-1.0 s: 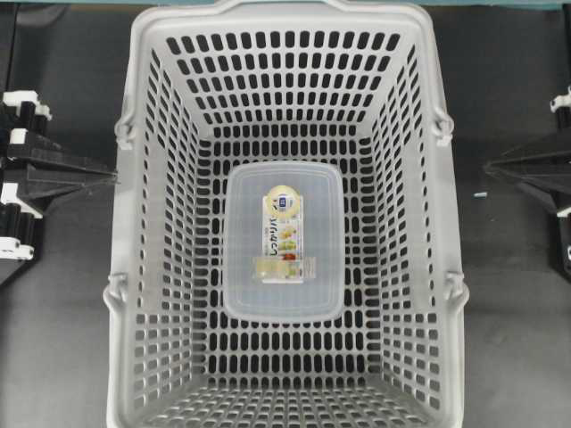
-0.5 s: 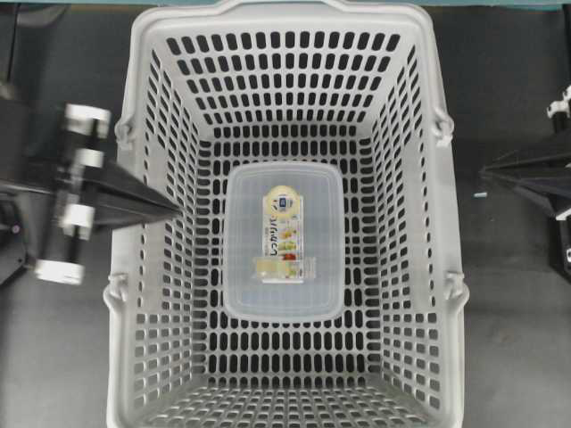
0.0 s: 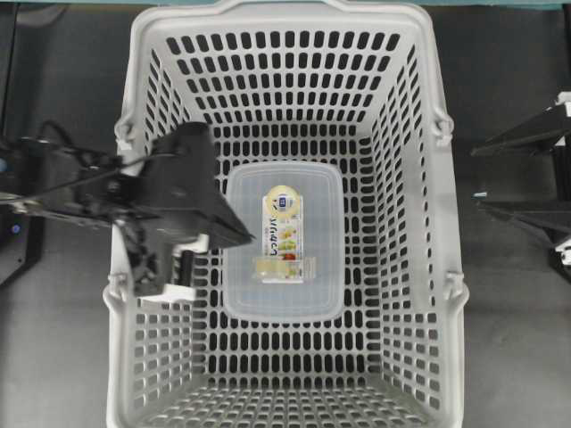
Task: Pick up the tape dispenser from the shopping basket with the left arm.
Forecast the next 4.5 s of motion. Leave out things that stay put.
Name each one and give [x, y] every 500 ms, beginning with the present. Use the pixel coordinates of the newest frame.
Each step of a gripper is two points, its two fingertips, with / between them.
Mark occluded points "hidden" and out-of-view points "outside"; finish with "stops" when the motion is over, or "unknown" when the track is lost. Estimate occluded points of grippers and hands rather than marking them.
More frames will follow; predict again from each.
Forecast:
clear tape dispenser with yellowish tape: [284, 267] [284, 267] [284, 269] [287, 273] [287, 260] [293, 243] [294, 238] [292, 242] [288, 246] [288, 247]
left gripper: [253, 236]/[252, 241] [271, 225]/[274, 292] [275, 244]/[278, 302] [278, 260]/[279, 286] [272, 244]/[273, 270] [273, 228]/[275, 254] [273, 223]/[276, 249] [272, 227]/[274, 252] [269, 232]/[271, 257] [269, 233]/[271, 258]

